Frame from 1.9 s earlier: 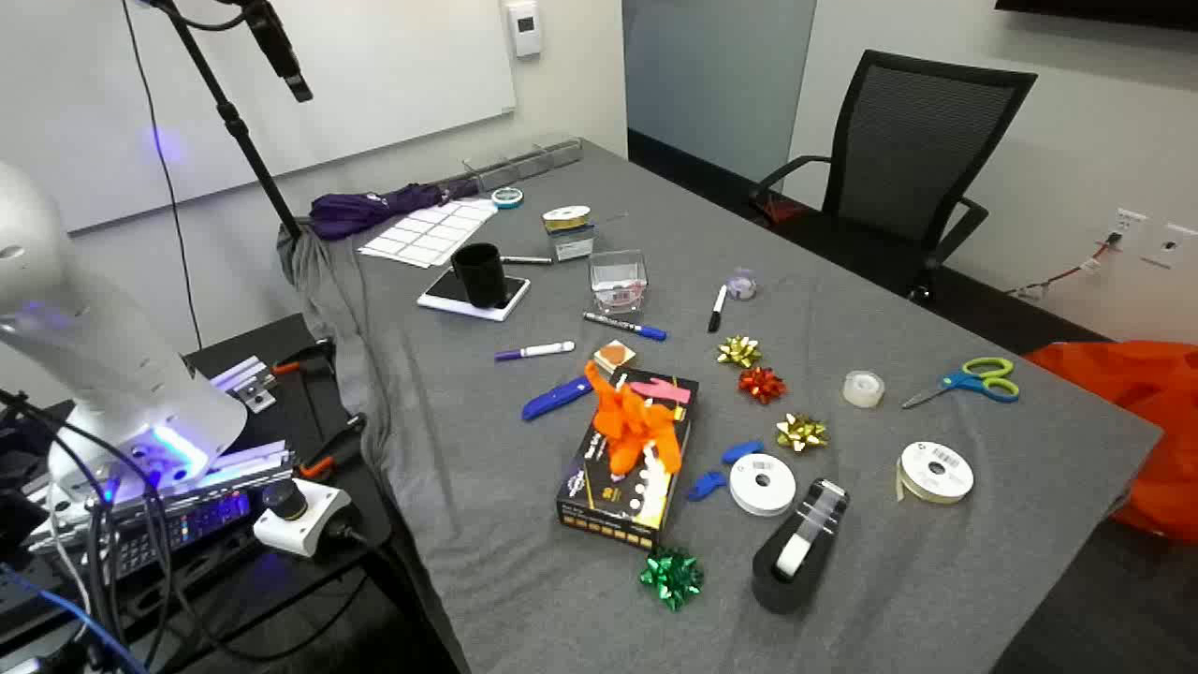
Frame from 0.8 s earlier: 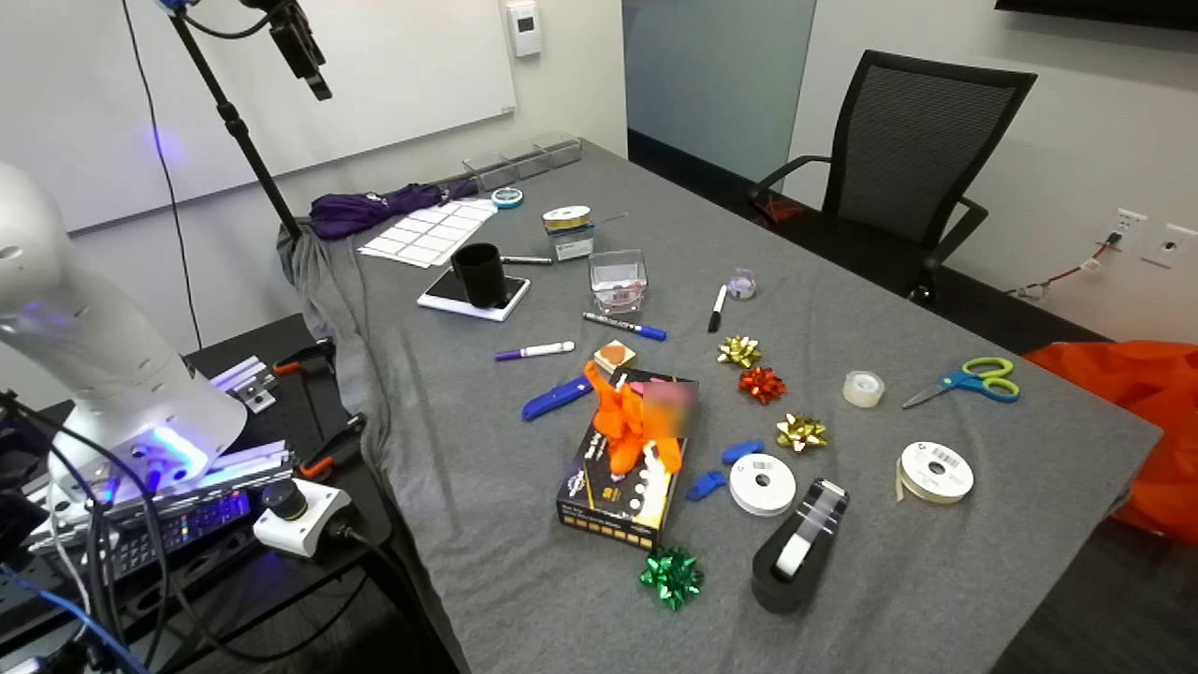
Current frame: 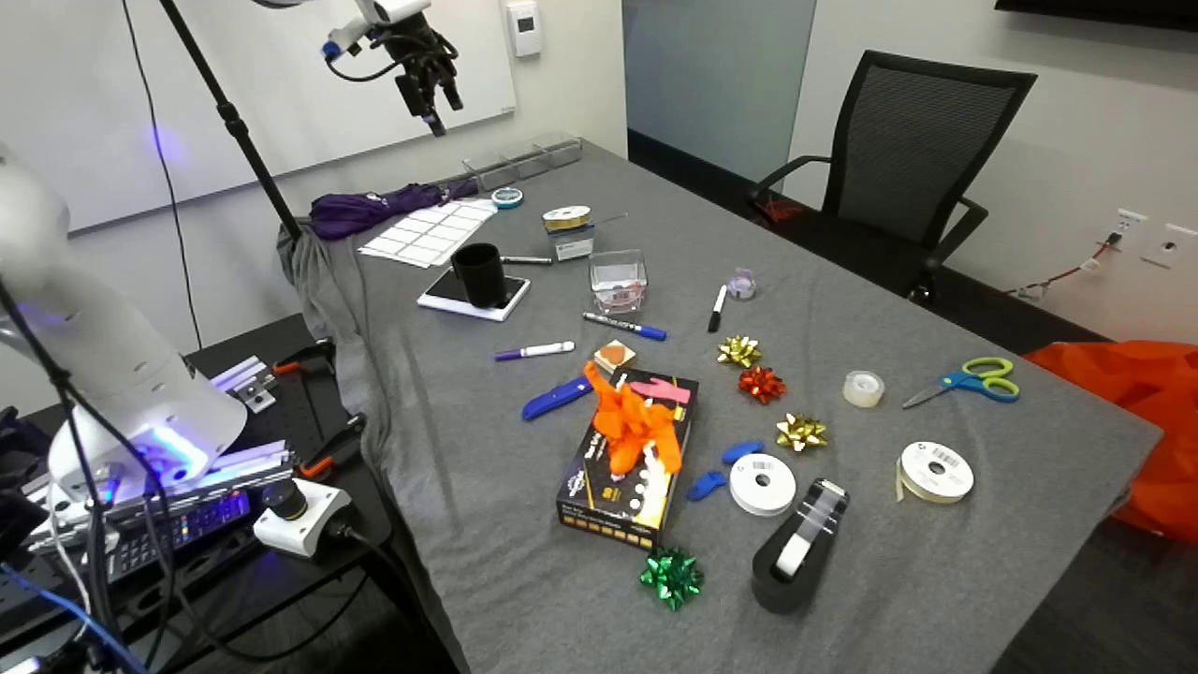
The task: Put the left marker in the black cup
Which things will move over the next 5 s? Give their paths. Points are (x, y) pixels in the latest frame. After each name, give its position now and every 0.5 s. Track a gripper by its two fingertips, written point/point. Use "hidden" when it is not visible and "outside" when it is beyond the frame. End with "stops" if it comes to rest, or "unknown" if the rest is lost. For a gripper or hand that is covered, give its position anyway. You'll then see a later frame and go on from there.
gripper: (444, 131)/(459, 107) (478, 173)/(495, 153) (479, 194)/(494, 177) (481, 192)/(493, 175) (501, 219)/(502, 200) (513, 237)/(511, 213) (516, 253)/(517, 229) (517, 258)/(522, 237) (519, 262)/(525, 241) (523, 264)/(526, 253) (527, 268)/(531, 253)

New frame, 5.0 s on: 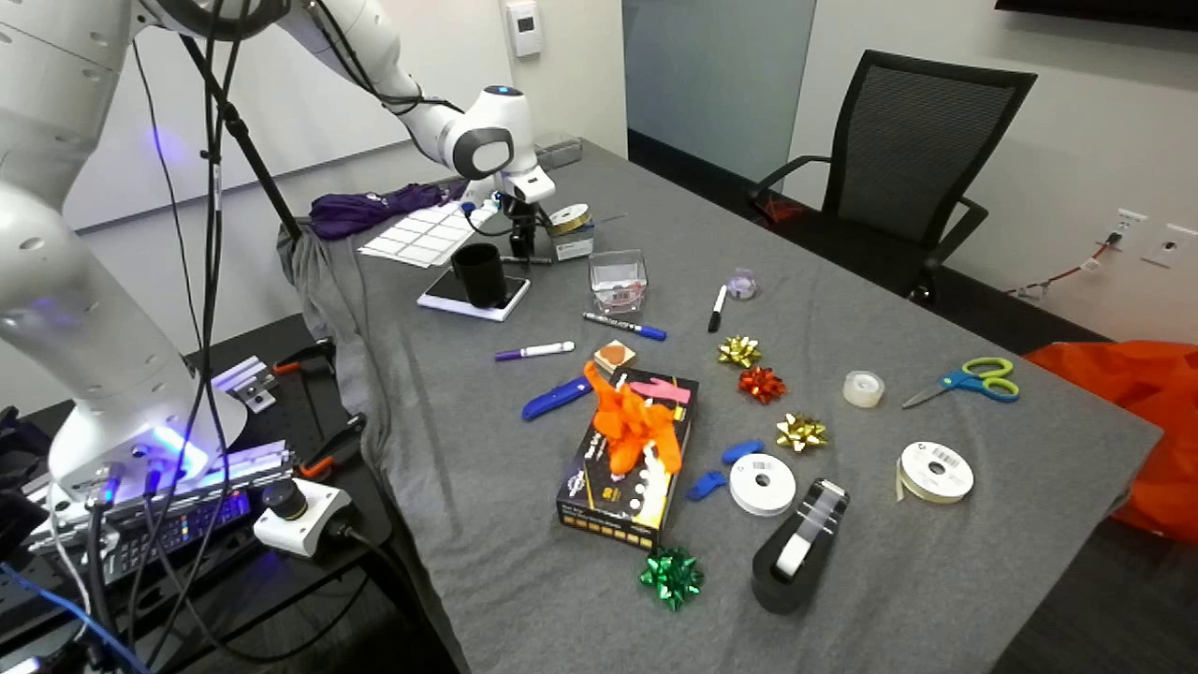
gray marker with blue cap: (515, 260) (511, 256) (502, 243) (490, 228) (469, 210) (451, 218) (435, 237) (426, 241) (432, 232) stops
gripper: (527, 268)/(531, 253) (530, 263)/(531, 259) (526, 252)/(527, 247) (506, 233)/(507, 229) (489, 213)/(490, 208) (472, 224)/(472, 219) (454, 251)/(454, 246) (444, 253)/(444, 249) (450, 242)/(451, 238) (456, 245)/(457, 240) (455, 252)/(457, 248)

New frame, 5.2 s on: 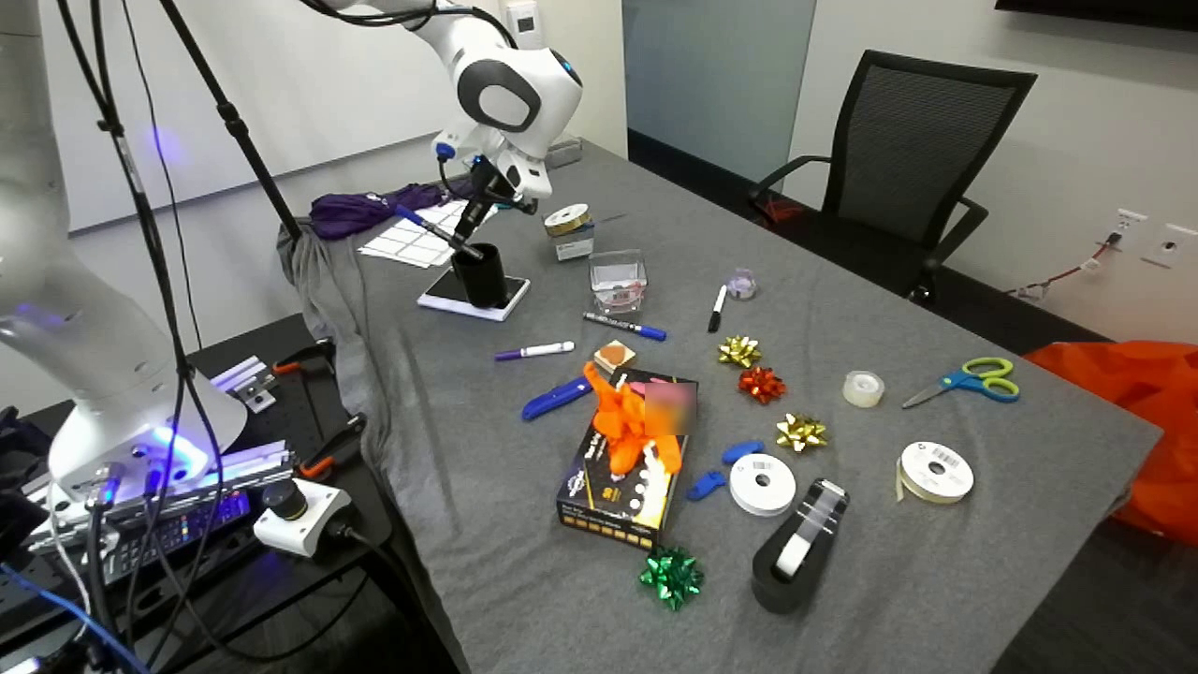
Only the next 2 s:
gray marker with blue cap: (440, 232) (446, 232) (452, 247) (462, 257) (462, 257)

